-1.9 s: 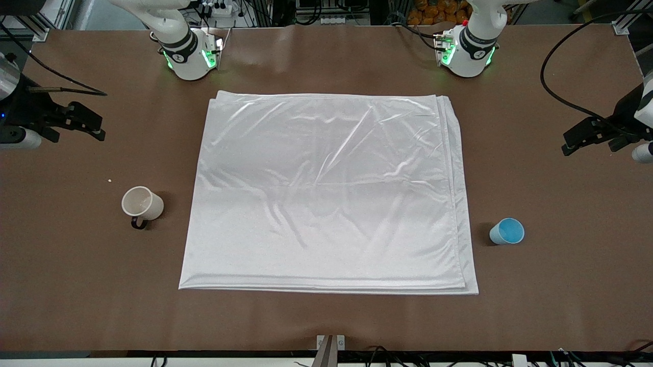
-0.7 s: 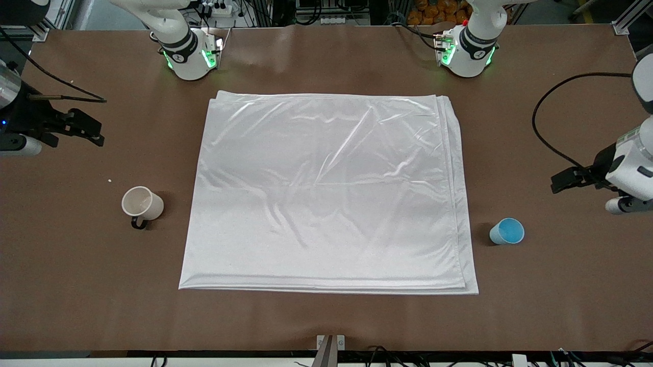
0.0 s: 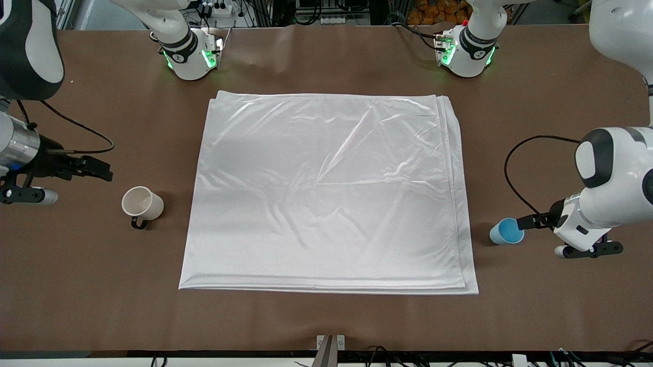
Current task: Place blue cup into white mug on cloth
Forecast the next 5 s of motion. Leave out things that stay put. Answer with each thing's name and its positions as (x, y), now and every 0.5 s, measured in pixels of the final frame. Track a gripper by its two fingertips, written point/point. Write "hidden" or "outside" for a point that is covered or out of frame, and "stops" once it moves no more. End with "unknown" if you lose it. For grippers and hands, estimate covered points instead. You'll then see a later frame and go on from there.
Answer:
white mug with black handle: (143, 205) (143, 205) (143, 205) (143, 205) (143, 205) (143, 205) (143, 205) (151, 203) (199, 200) (257, 202) (292, 205)
blue cup: (507, 231) (507, 231) (507, 231) (507, 231) (506, 232) (505, 236) (513, 240) (512, 241) (508, 242) (502, 241) (490, 240)
robot's left gripper: (520, 227)/(552, 223) (518, 231)/(546, 226) (512, 232)/(540, 227) (506, 234)/(531, 230) (512, 233)/(518, 232) (514, 237)/(515, 237) (524, 241)/(525, 241) (522, 243)/(523, 243) (518, 243)/(519, 243) (513, 243)/(515, 243) (503, 242)/(504, 242)
robot's right gripper: (73, 176)/(110, 177) (87, 199)/(121, 201) (87, 211)/(119, 214) (104, 228)/(131, 232) (112, 225)/(138, 230) (125, 218)/(146, 221) (135, 219)/(140, 220) (140, 219)/(145, 220) (188, 216)/(193, 218) (245, 214)/(248, 218) (278, 211)/(281, 216)

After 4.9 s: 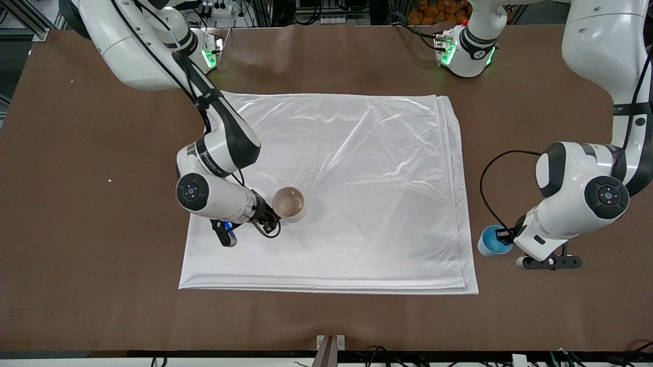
white mug with black handle: (289, 205) (305, 205) (315, 206) stops
blue cup: (495, 241) (473, 239) (447, 235) (414, 225) (375, 212) (342, 205) (319, 201) (312, 199) (314, 203) stops
robot's left gripper: (505, 242)/(506, 242) (483, 240)/(485, 240) (459, 235)/(460, 235) (428, 226)/(429, 225) (386, 209)/(387, 209) (353, 199)/(354, 199) (328, 198)/(329, 198) (324, 197)/(325, 196) (321, 193)/(322, 193) (316, 196)/(332, 192) (343, 193)/(375, 184)
robot's right gripper: (273, 212)/(275, 217) (292, 212)/(294, 216) (296, 208)/(301, 218) (275, 208)/(289, 231) (200, 221)/(221, 238) (154, 215)/(182, 225) (139, 184)/(171, 192) (120, 166)/(154, 174) (114, 163)/(149, 169) (99, 159)/(137, 161) (64, 142)/(105, 141)

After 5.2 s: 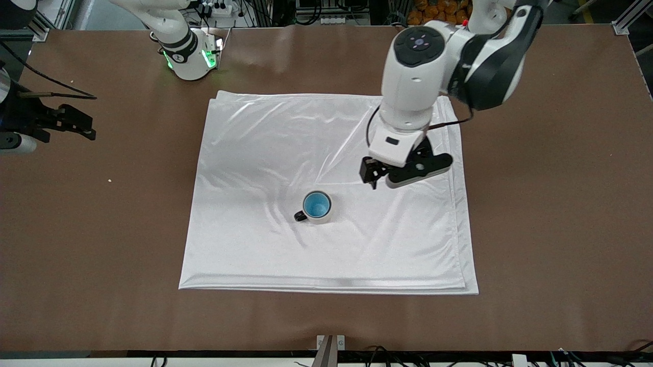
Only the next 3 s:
robot's left gripper: (374, 186)/(409, 175) (461, 166)/(499, 154) (518, 161)/(557, 152) (532, 160)/(569, 152) (541, 160)/(579, 153) (547, 154)/(587, 149) (549, 151)/(591, 147)
robot's right gripper: (52, 138)/(94, 136) (51, 138)/(93, 136) (44, 148)/(87, 146) stops

